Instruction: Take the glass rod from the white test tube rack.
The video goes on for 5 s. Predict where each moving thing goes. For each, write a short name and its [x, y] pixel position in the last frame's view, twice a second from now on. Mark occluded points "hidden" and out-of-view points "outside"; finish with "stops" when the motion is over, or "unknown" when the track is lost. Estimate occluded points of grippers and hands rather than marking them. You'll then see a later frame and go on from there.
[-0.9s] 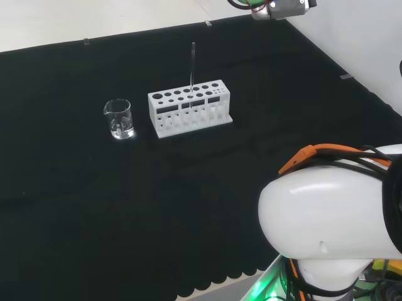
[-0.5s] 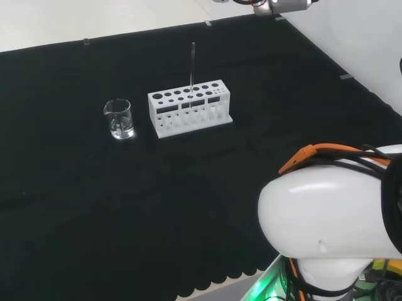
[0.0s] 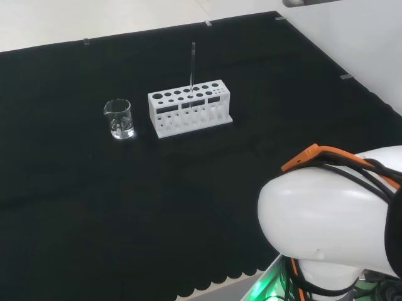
robot's hand: outside outside outside outside outside outside outside outside [187, 3] [187, 14] [186, 26]

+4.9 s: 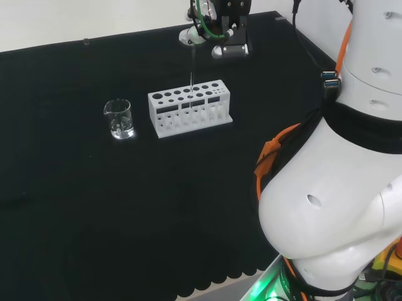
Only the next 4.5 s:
clear glass rod: [192, 79] [192, 79] [192, 79] [192, 79] [191, 79] [189, 78] [190, 70] [191, 54] [191, 38] [192, 24]
robot's hand: [186, 24] [185, 33] [186, 43] [187, 48] [189, 48] [191, 49] [192, 39] [197, 13] outside outside

